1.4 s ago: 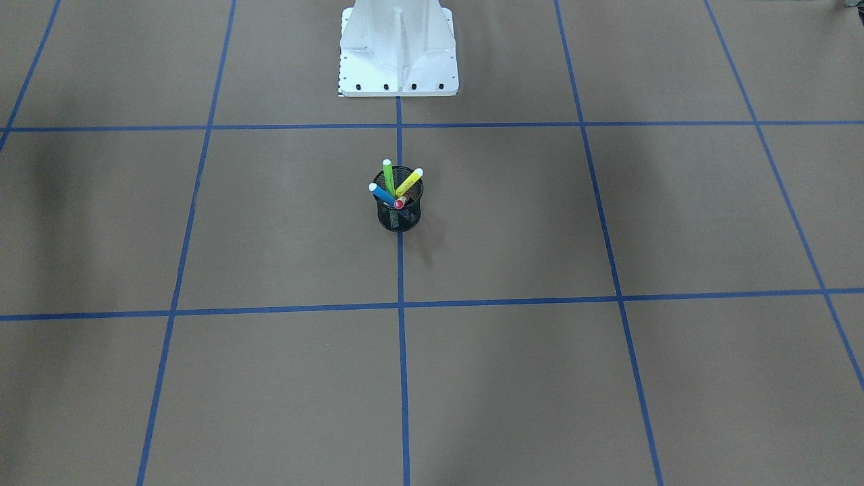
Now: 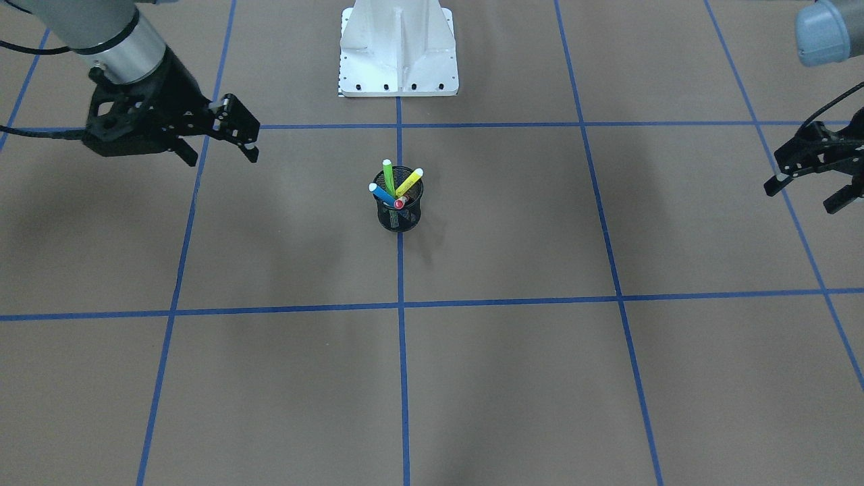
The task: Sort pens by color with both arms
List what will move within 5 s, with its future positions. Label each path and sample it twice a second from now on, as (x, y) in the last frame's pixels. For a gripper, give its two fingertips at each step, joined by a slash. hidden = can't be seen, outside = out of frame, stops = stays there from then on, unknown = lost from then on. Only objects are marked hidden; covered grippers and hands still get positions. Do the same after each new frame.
blue pen: (390, 201) (390, 201) (390, 201) (390, 201) (390, 201) (391, 201) (393, 197) (395, 194) (392, 180) (377, 202) (353, 257)
robot's left gripper: (827, 209)/(770, 192) (760, 215)/(706, 199) (733, 217)/(680, 202) stops
robot's right gripper: (252, 159)/(196, 163) (323, 153)/(270, 158) (367, 171)/(320, 186) (384, 179)/(345, 195) (383, 189)/(358, 199) (385, 191)/(364, 199) (387, 187)/(371, 193) (384, 185)/(376, 189) (382, 166)/(374, 170) (363, 146)/(353, 151) (340, 203)/(330, 206)

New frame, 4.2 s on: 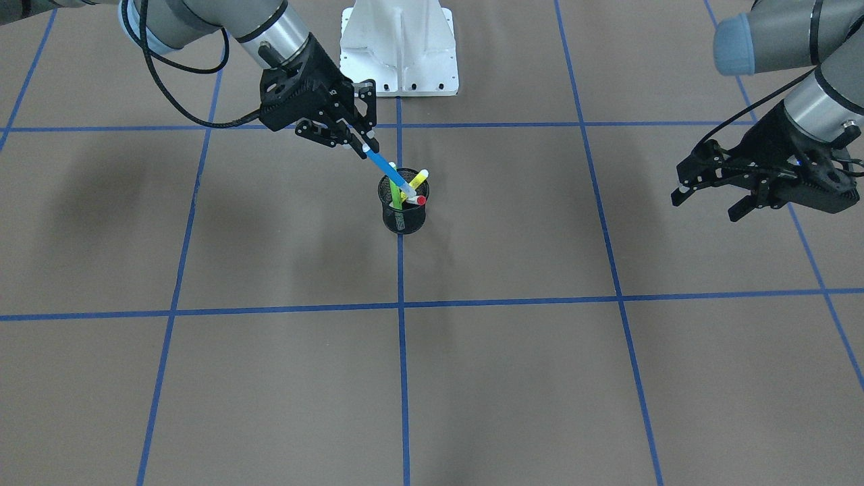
blue pen: (390, 171) (366, 227) (341, 283) (310, 347) (286, 397) (291, 401) (310, 402) (331, 403) (351, 404) stops
robot's left gripper: (729, 217)/(675, 202) (728, 217)/(675, 202) (725, 217)/(673, 202) (721, 217)/(669, 202) (719, 217)/(667, 202) (718, 217)/(665, 201) (714, 217)/(661, 202) (651, 214)/(599, 204) (556, 196)/(502, 194) (485, 208)/(431, 210) (450, 210)/(409, 213)
robot's right gripper: (376, 152)/(367, 156) (352, 168)/(342, 171) (332, 237)/(321, 238) (318, 324)/(307, 322) (289, 373)/(279, 371) (287, 378)/(275, 375) (315, 375)/(267, 364) (310, 366)/(258, 358) (272, 339)/(219, 333) (222, 305)/(162, 304) (187, 293)/(126, 294)

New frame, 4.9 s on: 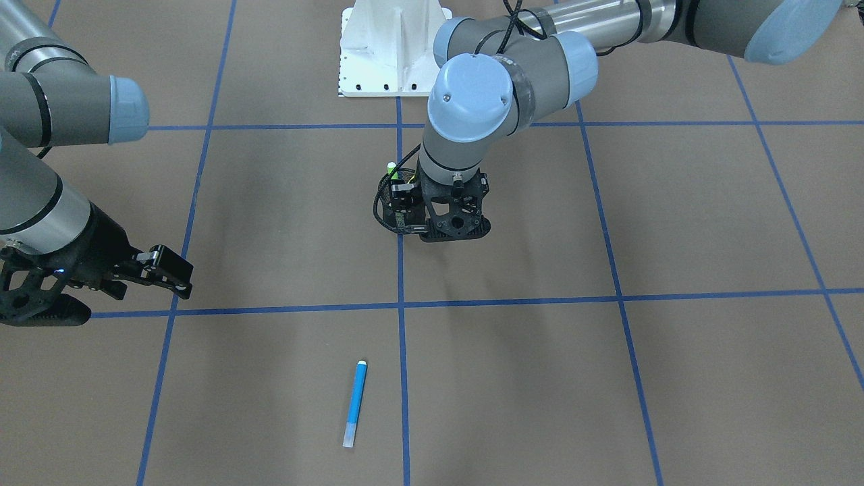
white marker with red cap: (404, 205) (404, 205) (404, 205) (404, 205) (404, 205) (405, 199) (406, 193) (404, 236) (400, 302) (396, 371) (392, 430)
robot's left gripper: (452, 211)/(410, 213) (436, 207)/(406, 209) (424, 204)/(405, 205) (419, 204)/(404, 205) (415, 202)/(406, 203) (409, 184)/(399, 184) (418, 179)/(406, 178) (421, 212)/(408, 210) (413, 297)/(400, 295) (407, 381)/(394, 381) (410, 406)/(397, 406)

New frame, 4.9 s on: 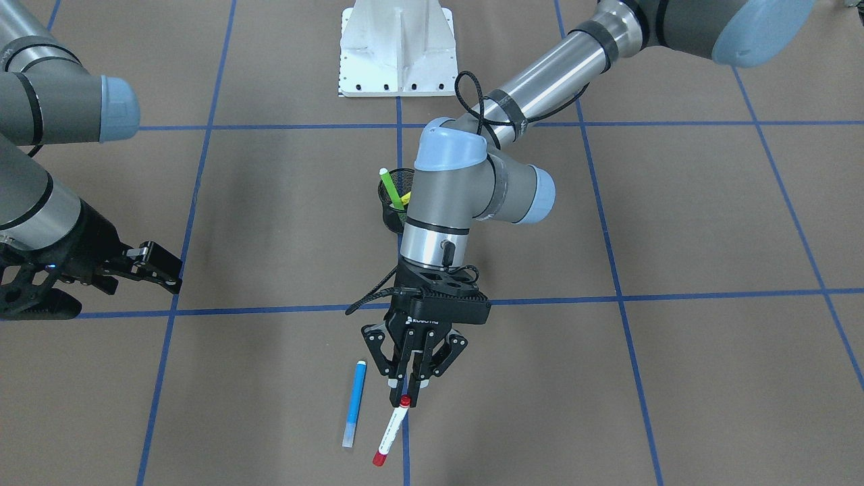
white marker with red cap: (391, 432) (394, 417) (397, 402) (399, 388) stops
robot's left gripper: (408, 404)/(395, 404) (423, 414)/(411, 414) (423, 403)/(412, 403) (411, 385)/(391, 384) (415, 374)/(371, 370) (434, 353)/(376, 346) (496, 305)/(440, 296) (552, 234)/(494, 222) (578, 209)/(523, 191) stops
robot's right gripper: (177, 288)/(118, 289) (181, 289)/(122, 291) (187, 286)/(128, 290) (187, 287)/(127, 290) (187, 288)/(128, 291) (193, 284)/(133, 288) (207, 267)/(148, 271) (270, 229)/(216, 230) (347, 192)/(299, 197) (385, 174)/(347, 178) (392, 171)/(366, 174)

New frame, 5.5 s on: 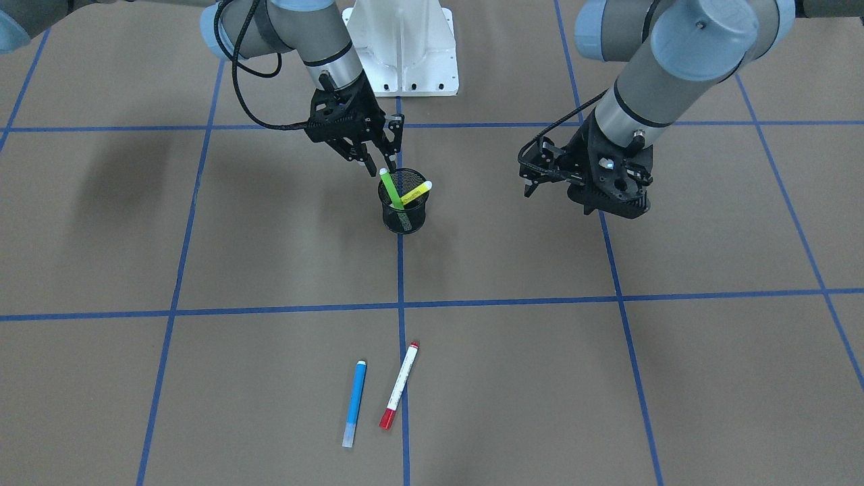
green pen: (396, 198) (396, 198) (396, 198) (396, 198) (396, 196) (388, 176) (379, 156) (386, 219) (396, 290) (412, 373) (419, 397)
robot's left gripper: (583, 210)/(529, 193) (582, 210)/(528, 193) (582, 210)/(528, 193) (581, 209)/(527, 192) (582, 209)/(528, 192) (581, 209)/(527, 192) (580, 207)/(526, 190) (597, 211)/(543, 191) (647, 225)/(593, 203) (671, 230)/(615, 207) (673, 230)/(618, 207)
robot's right gripper: (394, 171)/(374, 175) (391, 176)/(374, 179) (395, 175)/(380, 179) (393, 177)/(379, 180) (391, 177)/(382, 179) (386, 157)/(377, 159) (371, 122)/(361, 125) (381, 171)/(370, 172) (411, 270)/(399, 268) (421, 350)/(410, 348) (434, 381)/(422, 379)

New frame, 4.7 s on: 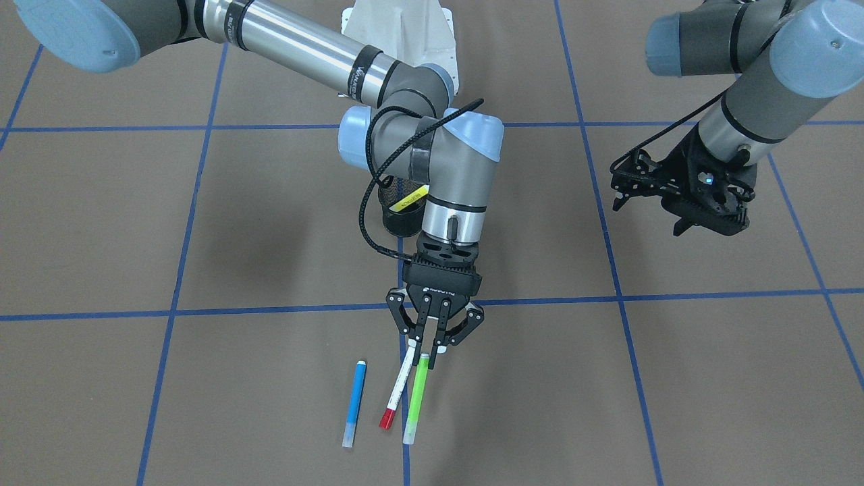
robot's left gripper: (673, 231)/(618, 207) (673, 230)/(618, 207) (673, 230)/(617, 207) (670, 230)/(615, 207) (656, 224)/(600, 206) (585, 209)/(531, 196) (512, 197)/(461, 188) (476, 202)/(428, 196) (455, 198)/(416, 192) (440, 194)/(416, 189) (437, 195)/(417, 191)
robot's right gripper: (427, 366)/(416, 363) (432, 381)/(421, 379) (439, 377)/(419, 373) (457, 374)/(411, 366) (456, 377)/(397, 372) (400, 357)/(339, 356) (328, 305)/(266, 307) (279, 259)/(216, 265) (275, 252)/(213, 258) stops

